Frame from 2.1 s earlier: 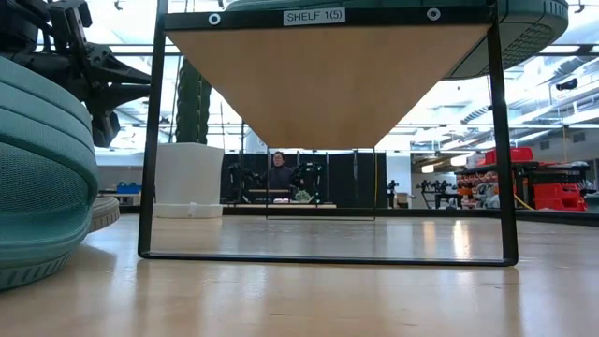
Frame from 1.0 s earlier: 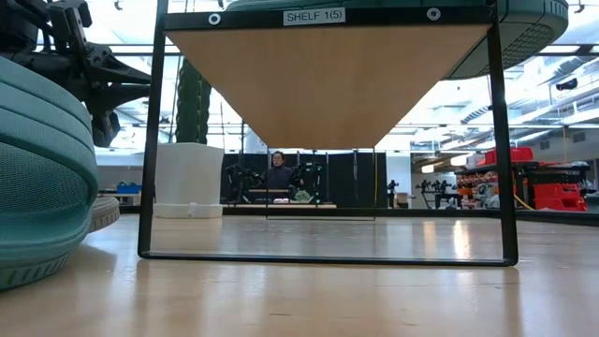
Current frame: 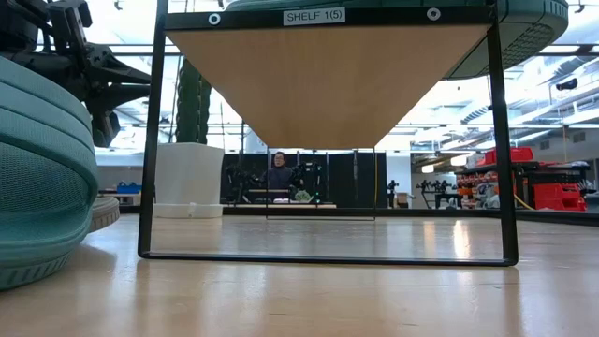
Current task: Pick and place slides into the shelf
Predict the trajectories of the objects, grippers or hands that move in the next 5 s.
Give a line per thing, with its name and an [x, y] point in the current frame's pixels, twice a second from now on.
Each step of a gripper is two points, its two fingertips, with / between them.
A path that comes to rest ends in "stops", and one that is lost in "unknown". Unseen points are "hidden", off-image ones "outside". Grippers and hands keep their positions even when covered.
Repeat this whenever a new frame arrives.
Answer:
green slide sandal: [407, 21] [406, 21] [406, 22] [405, 22] [405, 22] [405, 22] [405, 22] [402, 26] [397, 30] stops
robot's right gripper: [311, 70]/[311, 70] [313, 75]/[313, 75] [315, 83]/[315, 83] [311, 79]/[310, 79] [310, 78]/[310, 78] [311, 80]/[311, 80] [308, 82]/[308, 82] [304, 97]/[303, 97] stops

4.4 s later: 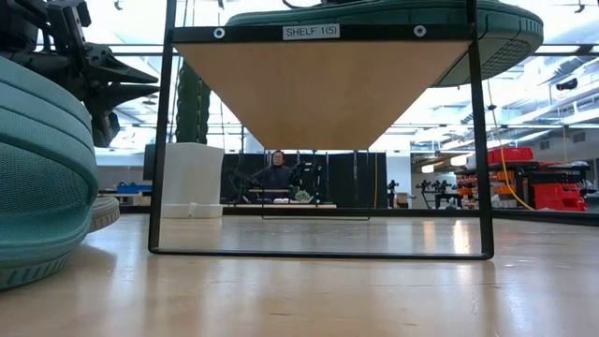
robot's right gripper: [304, 96]/[304, 95] [305, 94]/[305, 94] [306, 96]/[305, 95] [308, 98]/[307, 96] [308, 94]/[307, 93] [309, 94]/[308, 92] [308, 88]/[308, 88] [309, 85]/[309, 85] [306, 87]/[306, 87] [308, 97]/[308, 97] [314, 104]/[311, 101]

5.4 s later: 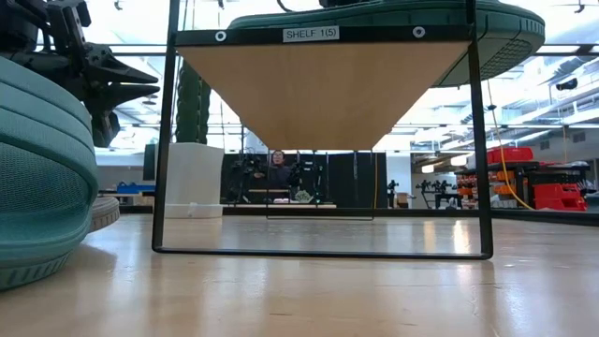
robot's left gripper: [156, 90]/[155, 84] [156, 90]/[155, 84] [156, 90]/[155, 84] [141, 43]/[140, 41] outside [28, 26]/[29, 25] [1, 21]/outside [83, 28]/[88, 9] [11, 20]/[11, 18] [7, 71]/[6, 67] [6, 85]/[8, 51]
robot's right gripper: [317, 106]/[313, 100] [314, 103]/[311, 98] [328, 95]/[327, 89] [358, 49]/[361, 47] [363, 49]/[366, 50] [381, 49]/[382, 51] [381, 41]/[380, 44] [381, 41]/[380, 44] [382, 32]/[380, 39] [370, 0]/[367, 13] outside/[366, 13]

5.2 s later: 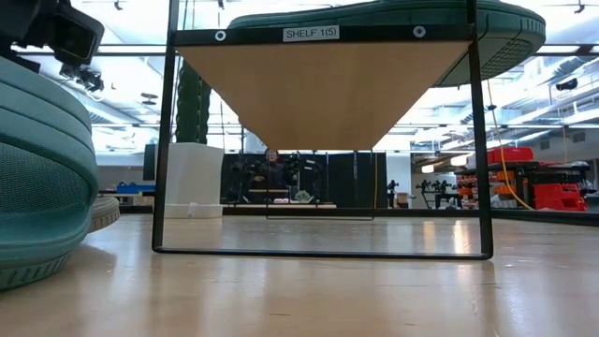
green slide sandal: [39, 174] [39, 174] [38, 173] [37, 166] [41, 93] hidden hidden hidden hidden [314, 0] [338, 12]
robot's left gripper: [11, 84]/[22, 38] [5, 104]/[16, 48] outside outside outside outside outside outside outside [272, 1]/outside [285, 29]/[286, 16]
robot's right gripper: outside/[366, 13] outside/[366, 13] outside/[366, 13] outside/[366, 13] [371, 2]/[368, 15] [380, 8]/[376, 21] [389, 11]/[384, 23] outside outside stops

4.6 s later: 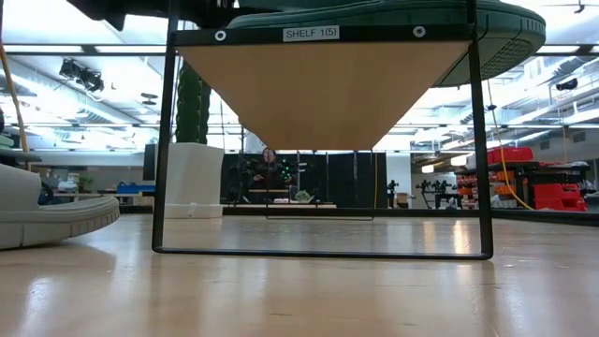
green slide sandal: [314, 0] [347, 17] [354, 19] [358, 15] [379, 12] [388, 28] [384, 40] [379, 47] [372, 43] [368, 46] [366, 49]
robot's left gripper: [277, 8]/outside [286, 32]/[287, 19] [290, 31]/[291, 18] [296, 16]/[298, 4] [286, 0]/outside [307, 18]/[312, 6] [313, 28]/[318, 16] [308, 35]/[314, 24] [303, 26]/[309, 14] [297, 33]/[304, 20] [295, 38]/[302, 25]

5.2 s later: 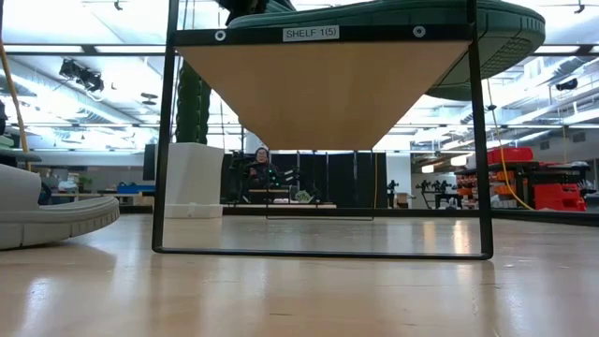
green slide sandal: [365, 49] [360, 50] [356, 53] [354, 49] [351, 47] [353, 51] [356, 55] [358, 64] [350, 66] [354, 66] [359, 66]
green slide sandal: [397, 35] [397, 34] [395, 34] [401, 26] [416, 21] stops
wooden shelf with black metal frame: [322, 110] [322, 109] [321, 109] [322, 106] [335, 103] stops
robot's left gripper: [295, 38]/[300, 27] [285, 45]/[293, 32] [283, 47]/[290, 35] [280, 67]/[288, 55] [282, 75]/[290, 63] [278, 82]/[292, 63] [276, 83]/[295, 57] [273, 81]/[294, 50] [263, 75]/[282, 46] [263, 77]/[281, 49] [271, 84]/[288, 56]

